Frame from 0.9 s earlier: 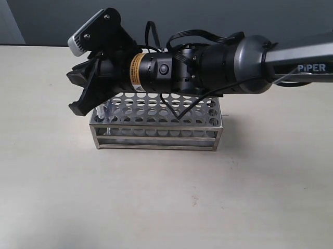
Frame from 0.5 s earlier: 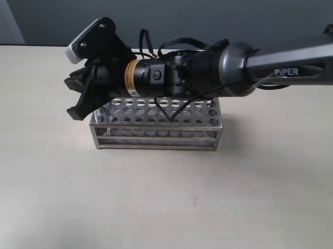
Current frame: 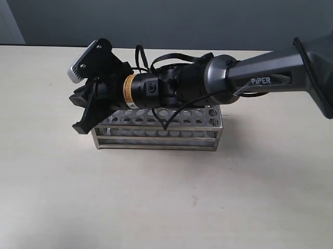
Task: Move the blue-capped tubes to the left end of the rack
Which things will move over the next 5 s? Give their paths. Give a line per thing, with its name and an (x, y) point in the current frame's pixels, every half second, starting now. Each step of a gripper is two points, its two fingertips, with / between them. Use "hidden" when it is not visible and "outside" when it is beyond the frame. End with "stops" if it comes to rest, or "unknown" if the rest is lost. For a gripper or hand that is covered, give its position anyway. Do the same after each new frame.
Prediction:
robot's right gripper: (73, 99)/(77, 94) (67, 92)/(73, 85) (142, 47)/(142, 47) (267, 91)/(268, 91) (271, 93)/(271, 93) outside outside outside outside stops

